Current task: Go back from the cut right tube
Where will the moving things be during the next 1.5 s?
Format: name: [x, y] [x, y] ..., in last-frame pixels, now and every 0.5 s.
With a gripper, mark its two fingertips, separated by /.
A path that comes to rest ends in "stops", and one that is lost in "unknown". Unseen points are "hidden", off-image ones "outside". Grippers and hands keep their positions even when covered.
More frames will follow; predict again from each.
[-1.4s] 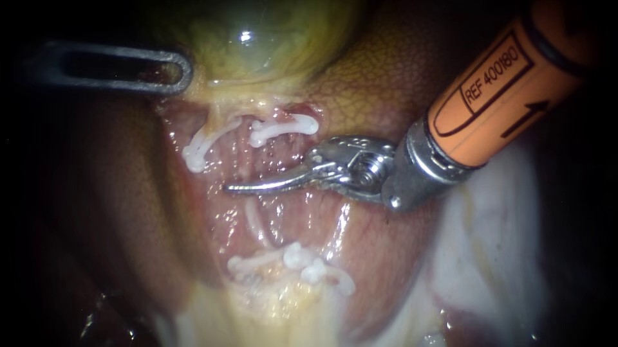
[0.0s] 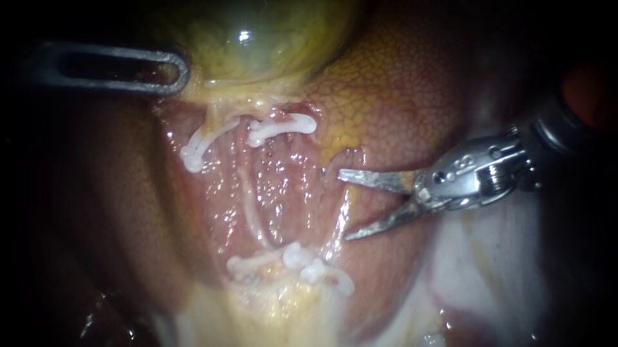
green gallbladder: [263, 39] [264, 40] [272, 47] [276, 52]
left gripper: [188, 71]/[185, 77] [196, 72]/[193, 78] [229, 78]/[225, 84] [247, 83]/[242, 88]
right gripper: [338, 174]/[345, 238] [371, 168]/[372, 232] [376, 171]/[376, 236] [381, 170]/[383, 234]

